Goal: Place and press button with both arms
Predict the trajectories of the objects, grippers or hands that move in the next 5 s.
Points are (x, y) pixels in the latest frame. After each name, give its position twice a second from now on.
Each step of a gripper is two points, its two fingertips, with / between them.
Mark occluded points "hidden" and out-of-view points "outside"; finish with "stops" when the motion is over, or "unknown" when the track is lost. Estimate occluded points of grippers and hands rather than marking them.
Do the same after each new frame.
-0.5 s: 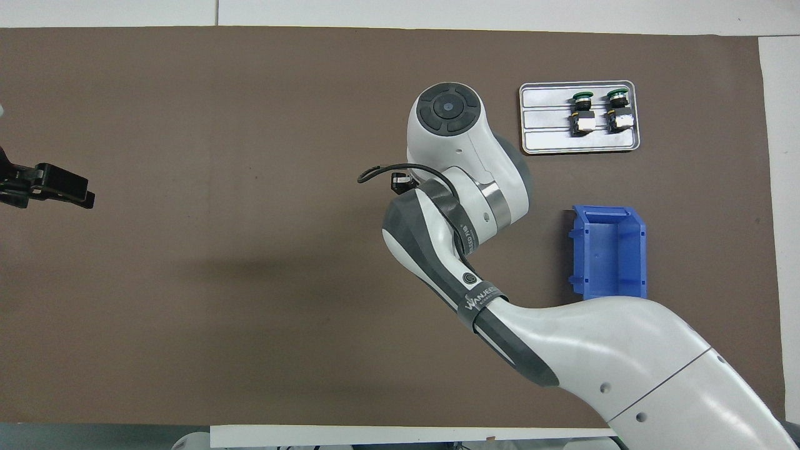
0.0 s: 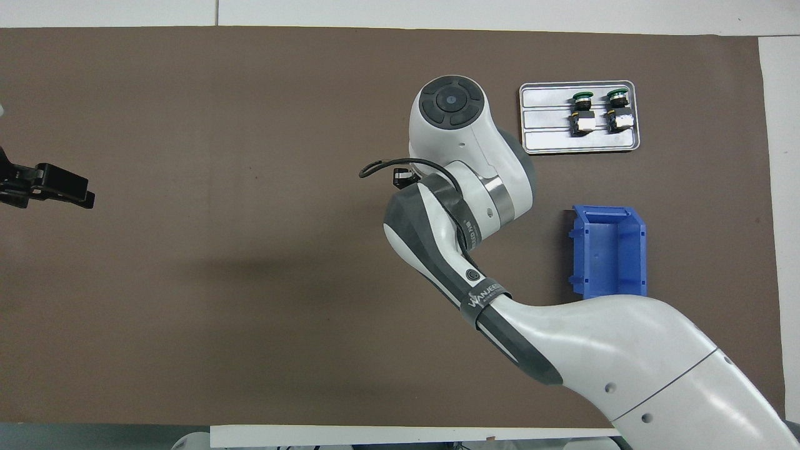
green push button: hidden hidden hidden (636, 218) (631, 241) (627, 244) (622, 243) (613, 248) (610, 252) stops
robot's right gripper: (442, 195)/(422, 194) (501, 171)/(478, 169) (585, 191)/(561, 187) (658, 220)/(633, 212) (646, 247)/(620, 241) (647, 231)/(622, 225) (640, 244)/(616, 237) (630, 247)/(607, 241) (625, 249)/(603, 243) stops

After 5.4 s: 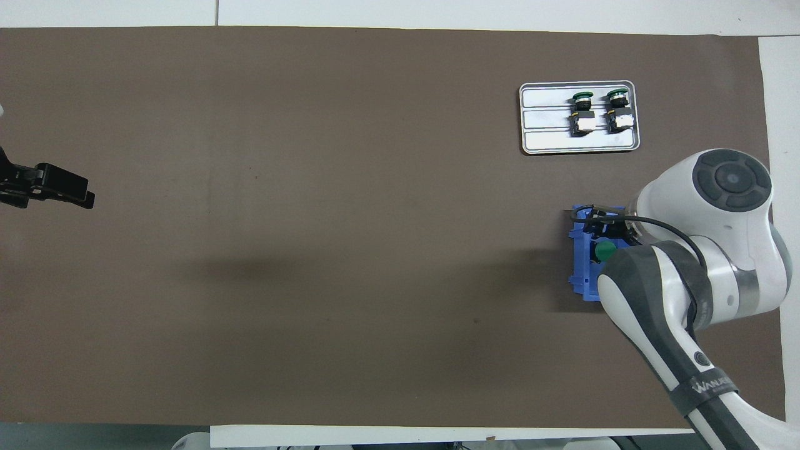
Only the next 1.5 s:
robot's right gripper: (637, 245)/(597, 235) (676, 212)/(615, 203) (710, 198)/(641, 190) (765, 204)/(685, 200)

